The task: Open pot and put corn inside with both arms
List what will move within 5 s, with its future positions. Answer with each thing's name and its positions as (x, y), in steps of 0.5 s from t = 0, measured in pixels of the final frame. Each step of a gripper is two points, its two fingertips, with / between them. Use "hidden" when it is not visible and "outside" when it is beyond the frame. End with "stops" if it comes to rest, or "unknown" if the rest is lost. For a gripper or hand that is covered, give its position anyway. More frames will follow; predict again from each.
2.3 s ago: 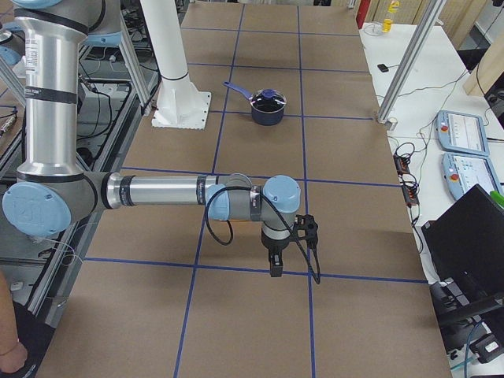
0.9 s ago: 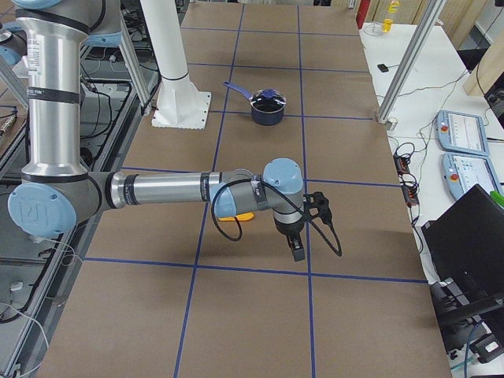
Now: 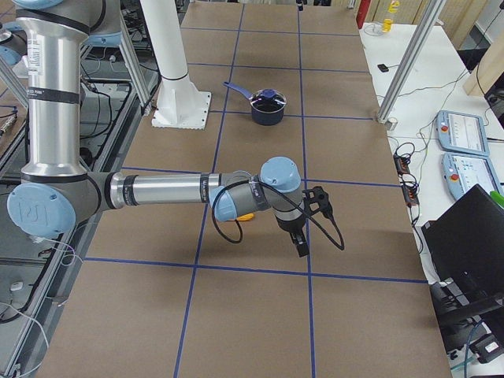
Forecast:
glass lid with blue knob: (268, 99) (268, 99) (268, 99) (268, 99) (268, 98) (269, 90) (270, 83) (277, 67) (282, 54) (279, 51) (276, 48)
robot's left gripper: (305, 9)/(301, 15) (297, 46)/(295, 53) (277, 71)/(277, 80) (266, 86)/(268, 97) (266, 89)/(268, 100) (266, 91)/(268, 101) (267, 86)/(268, 93) (278, 56)/(276, 63) (287, 39)/(283, 44) (279, 36)/(274, 40) (278, 41)/(272, 45)

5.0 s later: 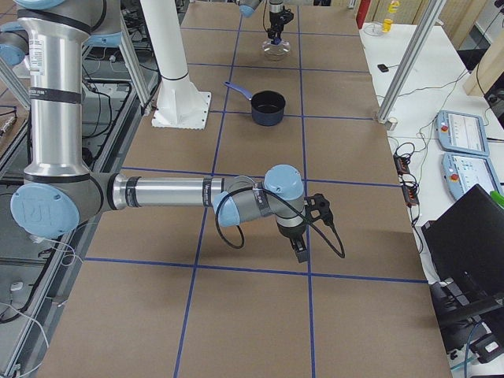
yellow corn cob: hidden hidden hidden hidden (235, 215) (235, 215) (235, 215) (235, 215) (235, 212) (236, 202) (251, 163)
robot's left gripper: (278, 41)/(272, 45) (278, 43)/(272, 47) (280, 40)/(272, 45) (292, 17)/(285, 23) outside outside outside outside outside outside outside
robot's right gripper: (292, 232)/(301, 258) (292, 233)/(301, 258) (292, 232)/(301, 257) (293, 221)/(299, 246) (282, 210)/(285, 233) (265, 210)/(266, 231) (255, 211)/(255, 231) (249, 204)/(250, 224) (243, 212)/(244, 222) (243, 203)/(244, 211) (264, 173)/(265, 181)

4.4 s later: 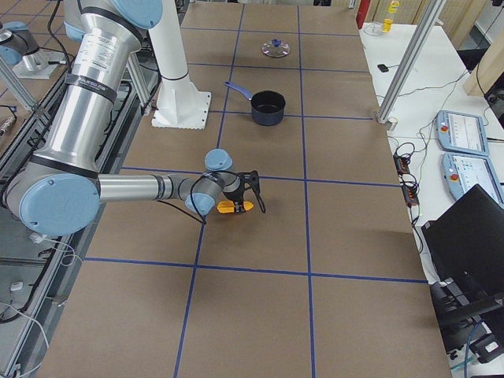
yellow corn cob: (235, 206) (250, 167) (264, 128) (274, 100) (271, 99) (269, 103) (268, 108) stops
robot's left gripper: outside outside outside outside outside/(270, 0) outside/(270, 1) outside/(269, 1) outside stops
robot's right gripper: (243, 205)/(243, 213) (261, 178)/(261, 185) (283, 129)/(283, 136) (281, 97)/(281, 103) (276, 100)/(275, 105) (287, 93)/(286, 105) (321, 109)/(324, 123) (333, 158)/(340, 175) (302, 214)/(308, 237) (281, 228)/(283, 255) (275, 236)/(276, 263)

